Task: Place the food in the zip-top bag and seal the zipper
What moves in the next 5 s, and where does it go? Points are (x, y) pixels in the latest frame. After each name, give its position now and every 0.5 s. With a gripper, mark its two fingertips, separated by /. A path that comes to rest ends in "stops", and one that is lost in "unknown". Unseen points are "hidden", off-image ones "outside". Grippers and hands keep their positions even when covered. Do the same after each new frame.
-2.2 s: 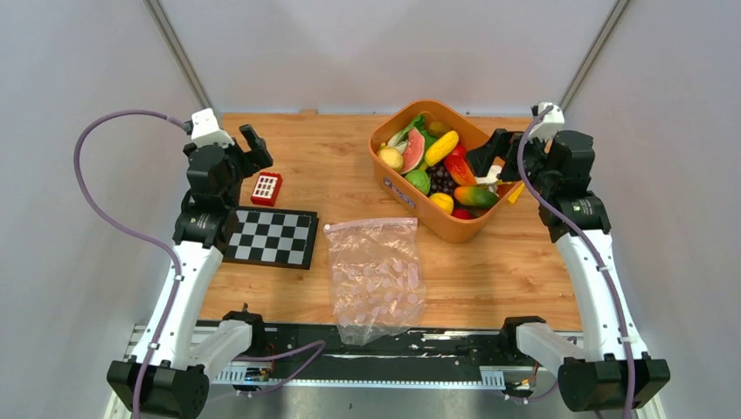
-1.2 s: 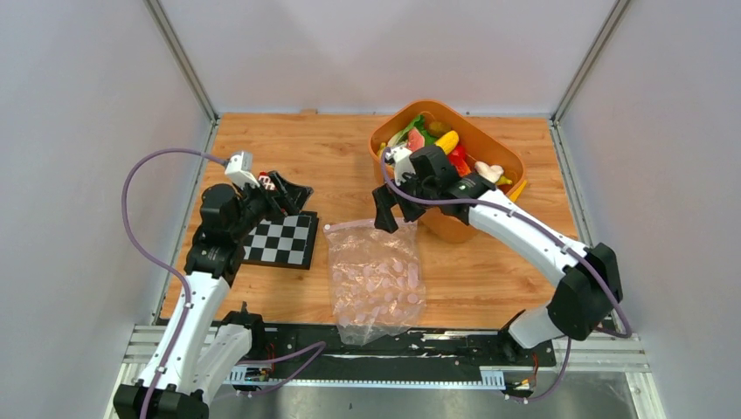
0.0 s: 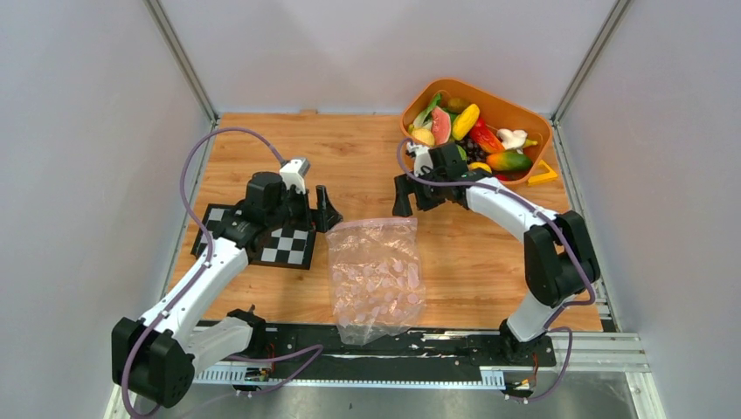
clear zip-top bag: (375, 279) (375, 279) (375, 279) (374, 283) (371, 289) (369, 284) (363, 268) (353, 260) (344, 270) stops
robot's left gripper: (315, 214)/(341, 217) (304, 208)/(332, 211) (300, 206)/(328, 208) (299, 209)/(328, 211) (300, 211)/(328, 212) (302, 213)/(330, 214) (321, 216)/(344, 216) (350, 214)/(373, 214) (348, 214)/(374, 216) (343, 214)/(370, 219) (353, 219)/(379, 219)
robot's right gripper: (394, 212)/(415, 204) (383, 217)/(397, 205) (382, 232)/(386, 217) (385, 228)/(385, 224) (387, 237)/(388, 231) (388, 235)/(388, 235) (392, 212)/(393, 211) (394, 222)/(394, 221) (389, 228)/(390, 227) stops

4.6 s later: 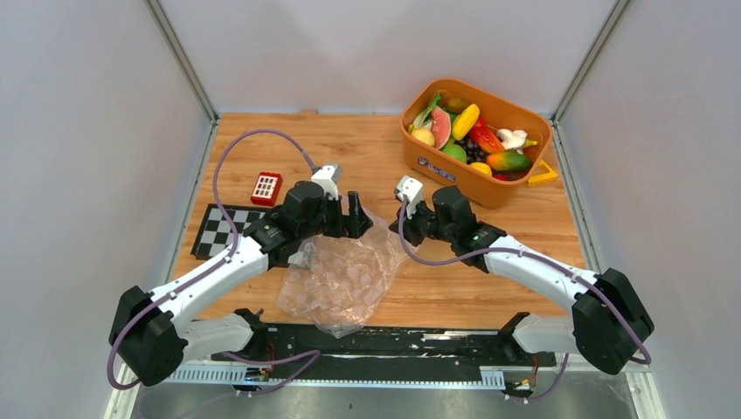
clear zip-top bag: (344, 271) (342, 271) (342, 270) (340, 261) (341, 260) (342, 260) (347, 256) (366, 235) (379, 216) (375, 216) (370, 213)
robot's left gripper: (345, 219)/(371, 222) (355, 221)/(381, 220) (363, 218)/(381, 217) (375, 219)/(376, 219) (374, 221)/(374, 221) (373, 222)/(373, 222) (366, 218)/(377, 222) (376, 211)/(397, 220) (380, 210)/(402, 220) (383, 211)/(401, 220) (389, 214)/(389, 214)
robot's right gripper: (389, 227)/(390, 227) (388, 235)/(388, 234) (387, 243)/(387, 243) (385, 243)/(385, 242) (383, 234)/(397, 220) (374, 223)/(382, 219) (379, 221)/(379, 221) (394, 207)/(394, 207) stops

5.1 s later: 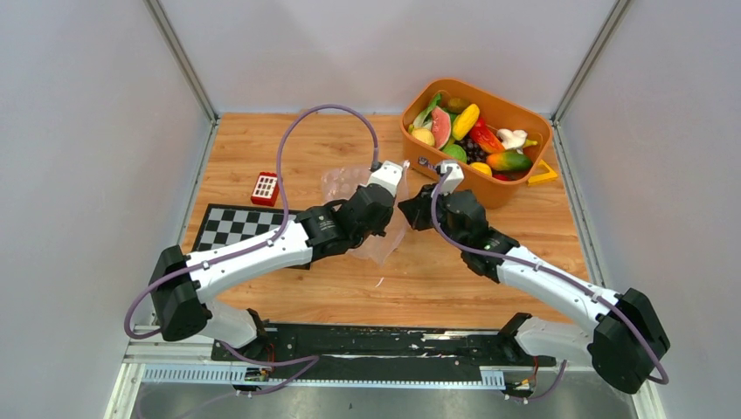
clear zip-top bag: (368, 212) (370, 202) (369, 197) (366, 202) stops
robot's left gripper: (382, 211)/(382, 211) (357, 180)/(357, 180) (362, 180)/(362, 180) (368, 197)/(368, 197) stops
robot's right gripper: (400, 204)/(400, 204) (419, 192)/(420, 192) (420, 175)/(439, 178) (449, 124)/(476, 133) (457, 113)/(475, 119) (443, 105)/(458, 106) (421, 106)/(441, 106) (438, 110)/(439, 110) (435, 100)/(442, 101) (433, 98)/(442, 100) (433, 110)/(433, 110)

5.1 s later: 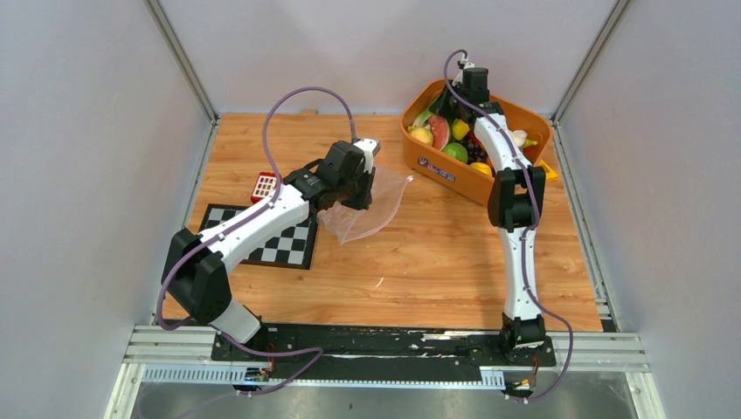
green and white toy cabbage: (428, 113) (435, 112) (444, 111) (465, 105) (464, 116) (441, 117) (441, 119) (441, 121) (444, 118) (460, 114) (453, 142)
yellow toy corn: (464, 122) (467, 122) (469, 121) (477, 119) (481, 119) stops
robot's right gripper: (432, 109)/(433, 109) (446, 94)/(446, 95) (466, 108)/(467, 108) (488, 92)/(488, 92) (481, 117)/(486, 120) (465, 104)/(484, 107) (437, 99)/(463, 98) (431, 116)/(456, 114) (440, 114)/(448, 114) (460, 103)/(468, 105) (449, 134)/(454, 135)

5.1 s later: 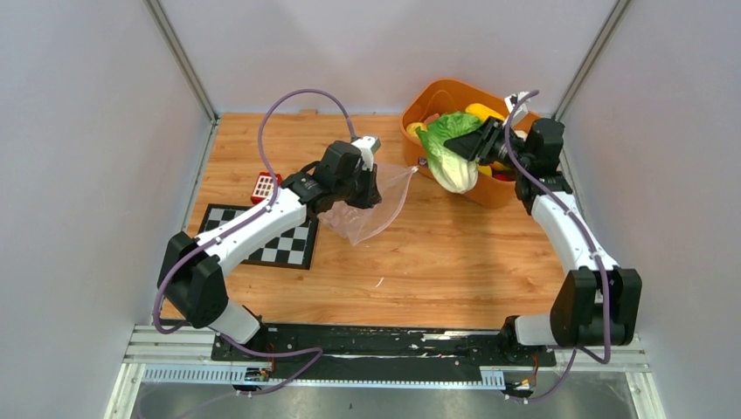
clear zip-top bag: (368, 203) (367, 202) (366, 204) (366, 204) (364, 199) (362, 200) (362, 201) (372, 195) (386, 197) (383, 216) (376, 206)
green and white toy cabbage: (450, 150) (423, 183) (413, 204) (409, 214) (402, 221) (401, 212) (399, 198) (398, 188) (395, 190) (380, 216) (373, 215)
robot's left gripper: (381, 199)/(381, 199) (388, 197)/(388, 197) (388, 197)/(388, 197) (387, 195)/(387, 195) (388, 195)/(388, 195) (390, 198)/(390, 198) (390, 197)/(390, 197) (400, 195)/(400, 195) (405, 194)/(405, 194) (388, 184)/(388, 184) (386, 184)/(386, 184)
robot's right gripper: (445, 141)/(450, 142) (419, 174)/(422, 173) (405, 200)/(410, 197) (404, 219)/(411, 215) (389, 222)/(396, 214) (397, 203)/(404, 199) (391, 186)/(398, 187) (396, 175)/(402, 178) (391, 170)/(403, 170) (381, 186)/(400, 175) (407, 204)/(430, 199)

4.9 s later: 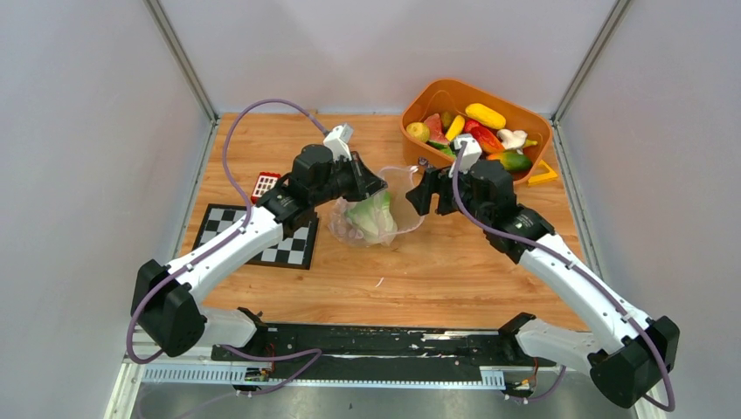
clear zip-top bag: (375, 208) (381, 197) (391, 178) (383, 193) (372, 194) (362, 188) stops
orange basket of toy food: (476, 142) (476, 142) (476, 142) (476, 142) (476, 142) (476, 142) (476, 142) (476, 142) (476, 142) (467, 157) (450, 183)
green and white toy cabbage: (372, 216) (377, 212) (408, 196) (389, 207) (367, 210) (346, 209) stops
toy watermelon slice: (437, 131) (437, 131) hidden (437, 131) (437, 131) (437, 131) (437, 131) (437, 131) (437, 131) (431, 137) (423, 152)
yellow toy apple: (418, 132) (418, 132) hidden (418, 132) (418, 132) (418, 132) (418, 132) (418, 132) (418, 132) (412, 139) (401, 150)
robot's left gripper: (386, 184)/(386, 184) (377, 180)/(377, 180) (353, 158)/(353, 158) (358, 188)/(358, 188) (350, 164)/(350, 164) (353, 166)/(353, 166) (362, 167)/(362, 167) (366, 168)/(366, 168) (367, 171)/(367, 171) (366, 173)/(366, 173) (361, 172)/(361, 172)
robot's right gripper: (407, 195)/(431, 189) (403, 192)/(404, 192) (385, 152)/(385, 152) (384, 187)/(384, 187) (388, 172)/(389, 172) (397, 170)/(398, 169) (401, 170)/(418, 162) (467, 132)/(492, 134) (483, 140)/(506, 140) (436, 177)/(456, 172) (414, 195)/(433, 187)

